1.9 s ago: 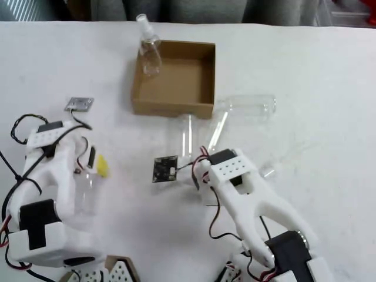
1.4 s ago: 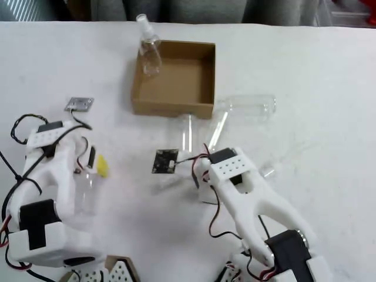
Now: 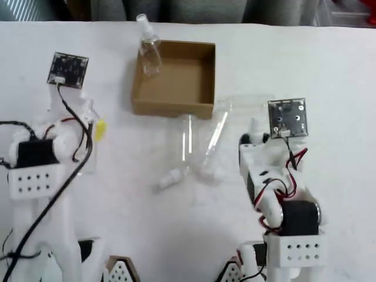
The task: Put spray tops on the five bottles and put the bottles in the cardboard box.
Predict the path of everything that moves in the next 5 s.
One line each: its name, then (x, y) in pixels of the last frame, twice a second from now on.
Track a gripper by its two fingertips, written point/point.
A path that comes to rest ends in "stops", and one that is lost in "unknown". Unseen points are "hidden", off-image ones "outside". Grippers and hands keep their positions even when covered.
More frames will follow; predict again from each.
clear plastic bottle: (83, 133) (73, 103) (72, 107) (110, 123) (149, 140) stops
white spray top: (256, 134) (263, 79) (204, 32) (189, 34) (174, 36) (158, 53) (156, 64) (157, 78) (156, 92) (149, 103) (155, 112)
left gripper: (68, 119)/(103, 121) (56, 81)/(93, 83) (52, 90)/(91, 88) (98, 104)/(133, 110) (143, 118)/(176, 132) (143, 119)/(175, 134) (141, 118)/(173, 133) (141, 120)/(173, 134) stops
right gripper: (245, 135)/(266, 134) (248, 76)/(271, 78) (192, 27)/(219, 25) (175, 31)/(203, 27) (159, 34)/(187, 29) (145, 53)/(171, 46) (143, 62)/(168, 57) (145, 79)/(168, 74) (146, 93)/(166, 88) (138, 107)/(159, 102) (145, 115)/(164, 110)

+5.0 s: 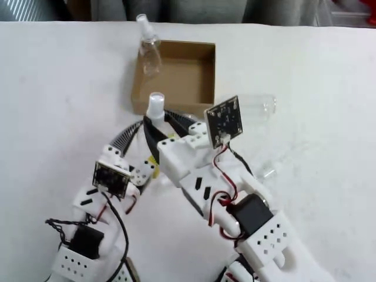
clear plastic bottle: (149, 140) (148, 140) (150, 141) (149, 142) (146, 141) (132, 133) (124, 107) (129, 71) (142, 62) (149, 63) (150, 66)
white spray top: (155, 112) (152, 117) (150, 125) (148, 129) (146, 128) (131, 120) (118, 96) (125, 50) (139, 39) (148, 38) (148, 42)
left gripper: (143, 120)/(175, 134) (142, 120)/(173, 134) (143, 123)/(175, 136) (140, 123)/(174, 134) (137, 122)/(171, 133) (121, 113)/(157, 121) (107, 89)/(150, 95) (114, 50)/(154, 57) (129, 43)/(162, 48) (137, 45)/(166, 49) (137, 49)/(165, 52)
right gripper: (145, 115)/(164, 110) (141, 122)/(161, 115) (139, 129)/(158, 121) (139, 136)/(176, 114) (146, 138)/(190, 112) (176, 154)/(222, 129) (217, 163)/(262, 154) (243, 170)/(281, 172) (245, 172)/(281, 176) stops

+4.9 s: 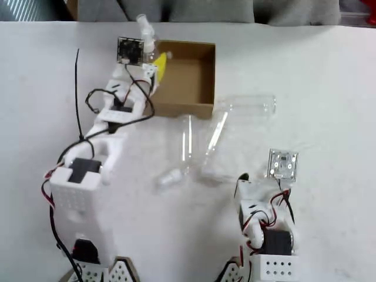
left gripper: (137, 49)/(166, 52) (136, 49)/(164, 52) (137, 50)/(164, 53) (134, 50)/(172, 57) (131, 49)/(177, 59) (125, 46)/(174, 63) (119, 43)/(171, 68) (109, 68)/(154, 90) (97, 113)/(130, 123) (87, 152)/(109, 154) (87, 163)/(106, 165)
right gripper: (246, 173)/(281, 178) (246, 173)/(281, 178) (246, 173)/(281, 178) (246, 173)/(281, 178) (246, 173)/(281, 178) (246, 173)/(281, 178) (246, 173)/(281, 178) (247, 174)/(284, 179) (249, 176)/(288, 180) (250, 171)/(290, 175) (229, 146)/(268, 144)

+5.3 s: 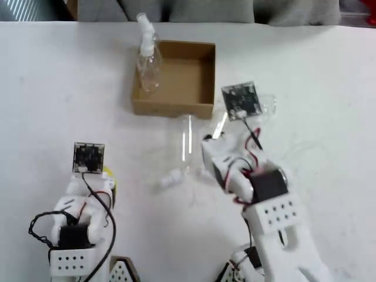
clear plastic bottle: (186, 142) (186, 142) (186, 142) (186, 143) (179, 147) (161, 157) (156, 168) (151, 179) (147, 188) stops
white spray top: (172, 177) (172, 177) (172, 177) (173, 178) (173, 178) hidden hidden hidden hidden hidden (177, 169)
left gripper: (89, 165)/(106, 167) (89, 165)/(106, 167) (89, 165)/(106, 167) (89, 165)/(106, 167) (83, 167)/(99, 168) (66, 172)/(81, 172) (57, 176)/(72, 174) (49, 180)/(64, 176) (45, 181)/(60, 177) (56, 170)/(75, 169) (68, 160)/(89, 162)
right gripper: (207, 136)/(244, 125) (179, 138)/(210, 123) (172, 134)/(203, 121) (173, 139)/(201, 129) (168, 151)/(185, 138) (151, 170)/(153, 145) (150, 181)/(152, 156) (150, 192)/(152, 167) (159, 200)/(162, 177) (207, 199)/(216, 179) (256, 197)/(270, 182)

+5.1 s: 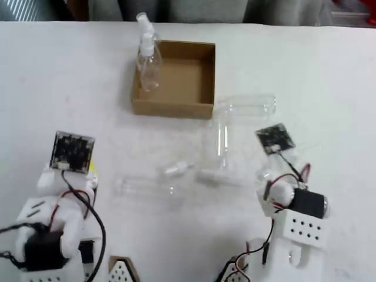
clear plastic bottle: (148, 189) (148, 189) (148, 189) (148, 189) (148, 189) (149, 189) (149, 189) (151, 191) (145, 186) (120, 169) (94, 176)
left gripper: (70, 157)/(92, 160) (100, 165)/(113, 180) (130, 173)/(133, 200) (160, 181)/(154, 219) (162, 178)/(158, 215) (165, 175)/(162, 211) (167, 172)/(166, 207) (168, 177)/(165, 211) (157, 175)/(160, 205) (116, 157)/(138, 177) (83, 162)/(113, 170)
right gripper: (266, 197)/(281, 182) (277, 207)/(294, 196) (288, 216)/(307, 210) (300, 226)/(320, 223) (299, 225)/(319, 223) (298, 224)/(317, 222) (297, 223)/(316, 222) (295, 223)/(315, 221) (294, 222)/(314, 220) (293, 220)/(313, 217) (284, 210)/(302, 201)

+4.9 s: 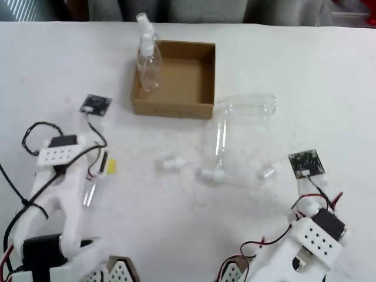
clear plastic bottle: (95, 175) (90, 178) (85, 180) (82, 181) (83, 177) (83, 173) (83, 172) (83, 172) (83, 172) (81, 167) (79, 128)
white spray top: (175, 164) (175, 164) (175, 164) (175, 164) (175, 164) (175, 164) (175, 164) (175, 161) hidden (220, 94) (229, 92)
clear plastic bottle: (220, 136) (220, 136) (220, 136) (220, 136) (220, 136) (220, 136) (220, 136) (220, 136) hidden (230, 140) (230, 140)
left gripper: (84, 162)/(114, 169) (78, 165)/(108, 171) (72, 169)/(102, 173) (68, 170)/(99, 174) (69, 169)/(100, 173) (70, 168)/(101, 172) (70, 167)/(102, 172) (70, 167)/(102, 172) (70, 167)/(102, 172) (68, 159)/(100, 162) (65, 113)/(100, 114)
right gripper: (292, 213)/(311, 204) (253, 200)/(265, 185) (215, 188)/(218, 166) (190, 180)/(188, 154) (186, 177)/(183, 153) (182, 175)/(177, 152) (180, 173)/(175, 153) (177, 168)/(175, 155) (198, 118)/(210, 109) (216, 106)/(233, 103) (216, 101)/(239, 99)

